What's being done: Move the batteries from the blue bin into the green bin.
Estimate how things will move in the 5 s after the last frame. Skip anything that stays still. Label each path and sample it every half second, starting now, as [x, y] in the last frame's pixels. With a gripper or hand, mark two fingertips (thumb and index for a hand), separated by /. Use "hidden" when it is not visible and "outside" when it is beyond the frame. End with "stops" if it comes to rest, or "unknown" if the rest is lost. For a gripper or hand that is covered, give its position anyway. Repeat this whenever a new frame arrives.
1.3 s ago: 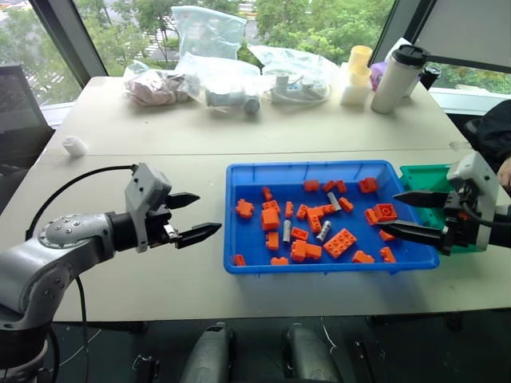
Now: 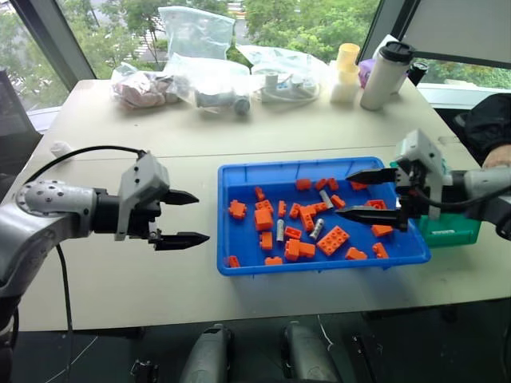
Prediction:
grey battery: [280, 230] [281, 229] [282, 227] [283, 225] [295, 203] [405, 184] [434, 191] hidden [426, 201] [426, 201] hidden
grey battery: [317, 229] hidden hidden hidden [322, 228] [318, 228] [317, 227] [319, 228] [319, 228] [319, 227] [334, 211]
orange brick: [292, 250] [293, 250] [298, 251] [304, 253] stops
orange brick: [307, 250] [308, 250] [313, 251] [320, 254] [328, 256] stops
left gripper: [200, 200]/[210, 238] [207, 208]/[214, 250] [212, 207]/[219, 251] [216, 205]/[223, 248] [226, 195]/[235, 238] [270, 183]/[276, 222] [285, 178]/[291, 216] [271, 189]/[275, 230] [263, 197]/[266, 239] stops
right gripper: [346, 178]/[335, 211] [296, 202]/[293, 235] [283, 210]/[281, 240] [285, 210]/[282, 236] [299, 191]/[291, 215] [411, 178]/[395, 191] [455, 170]/[432, 178] [383, 192]/[364, 212] [328, 210]/[313, 238] [324, 216]/[311, 237] [340, 202]/[325, 220]
human hand: [484, 166]/[489, 176] [487, 169]/[493, 179] [487, 169]/[493, 179] [488, 169]/[494, 179] [491, 172]/[497, 182] outside outside [489, 170]/[494, 180] stops

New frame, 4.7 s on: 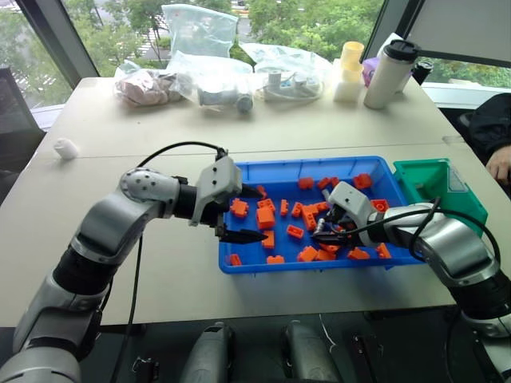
grey battery: [426, 201] hidden [425, 199] [420, 194] hidden hidden hidden hidden [424, 194] [419, 192] [416, 188]
grey battery: [319, 227] [347, 205] [408, 201] [427, 209] hidden hidden hidden hidden [430, 212] [426, 209] [422, 207]
grey battery: [328, 198] [329, 198] [328, 197] [325, 197] [328, 198] [327, 197] [326, 196] [328, 199] [443, 176] [450, 196] [437, 226]
small orange brick: [321, 207] [322, 207] [321, 206] [319, 205] [322, 206] [320, 207] [328, 206] [317, 232] [318, 235] [316, 233] [314, 234]
small orange brick: hidden [341, 201] [340, 201] [337, 200] [340, 201] [339, 200] [354, 210] [357, 211] [360, 211] [356, 210] [354, 210]
left gripper: [264, 195]/[268, 237] [266, 193]/[270, 235] [282, 177]/[287, 218] [283, 171]/[287, 212] [268, 175]/[275, 215] [261, 183]/[266, 224] [263, 181]/[269, 222] [263, 182]/[269, 223] [303, 157]/[308, 199] [314, 149]/[322, 190] [287, 145]/[295, 186]
right gripper: [324, 219]/[311, 236] [354, 195]/[338, 212] [425, 181]/[402, 195] [446, 159]/[418, 171] [349, 165]/[326, 187] [328, 179]/[310, 199] [329, 187]/[315, 198] [330, 188]/[317, 195] [442, 160]/[430, 163] [452, 169]/[437, 174] [450, 140]/[410, 152]

